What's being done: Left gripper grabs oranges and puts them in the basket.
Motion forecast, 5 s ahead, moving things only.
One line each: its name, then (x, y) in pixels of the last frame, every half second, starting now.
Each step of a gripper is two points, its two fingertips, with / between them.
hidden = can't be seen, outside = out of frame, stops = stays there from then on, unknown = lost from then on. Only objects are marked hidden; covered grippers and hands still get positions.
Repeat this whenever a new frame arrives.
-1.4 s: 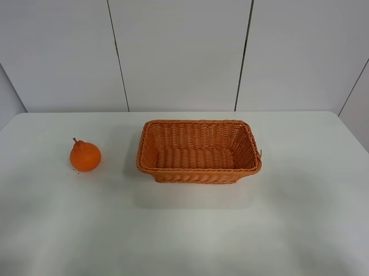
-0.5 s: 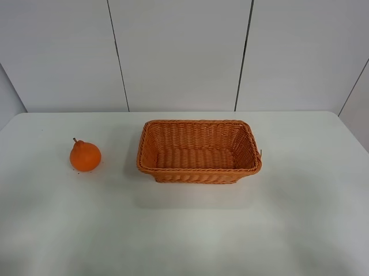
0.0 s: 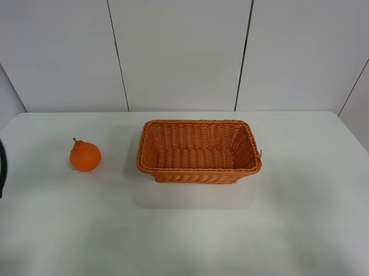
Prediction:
orange with stem: (85, 156) (85, 156) (85, 156) (85, 156) (85, 156) (82, 148) (77, 131) (75, 114) (149, 117) (193, 135) (197, 149)
black robot gripper: outside outside outside (96, 153)/(65, 153) (94, 155)/(73, 151) (86, 149)/(72, 143) (79, 131)/(65, 125) (75, 114)/(61, 108) (149, 116)/(141, 110) (193, 133)/(187, 126) (197, 146)/(192, 138)

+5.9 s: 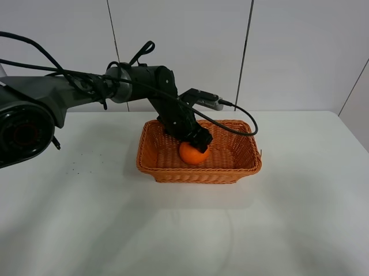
black robot gripper: (203, 152)/(182, 139) (203, 145)/(180, 132) (190, 109)/(166, 97) (128, 90)/(101, 83) (69, 81)/(39, 78) (46, 81)/(16, 79) (31, 81)/(0, 79) outside outside outside outside

